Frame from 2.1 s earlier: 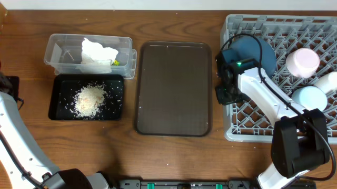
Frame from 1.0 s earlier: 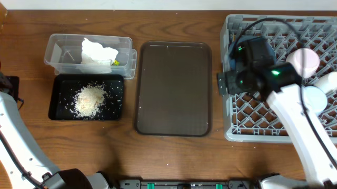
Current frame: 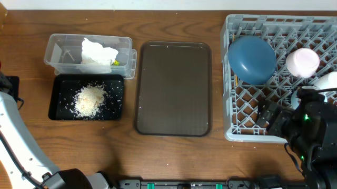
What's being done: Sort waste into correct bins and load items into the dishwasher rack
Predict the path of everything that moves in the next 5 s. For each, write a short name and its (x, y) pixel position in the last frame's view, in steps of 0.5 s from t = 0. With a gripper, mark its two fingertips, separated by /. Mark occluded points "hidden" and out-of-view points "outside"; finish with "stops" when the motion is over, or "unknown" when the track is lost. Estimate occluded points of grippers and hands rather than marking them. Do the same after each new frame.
robot's left gripper: outside/(4, 91) outside/(4, 91) outside/(4, 91) outside/(4, 91) outside/(4, 91) outside/(4, 91) outside/(4, 91) outside/(4, 91) outside/(4, 91) (9, 138)/(15, 108) (51, 100)/(72, 82)
robot's right gripper: (261, 102)/(291, 112) (256, 109)/(286, 118) (253, 105)/(281, 109) (252, 105)/(279, 107) stops

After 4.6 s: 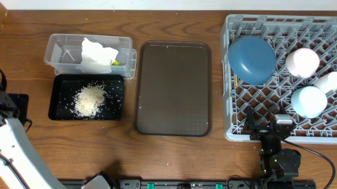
robot's left gripper: (8, 140)/(14, 109) (67, 100)/(88, 86) (80, 112)/(100, 101) (83, 113)/(105, 104) (86, 110)/(109, 104) (90, 109)/(113, 105) stops

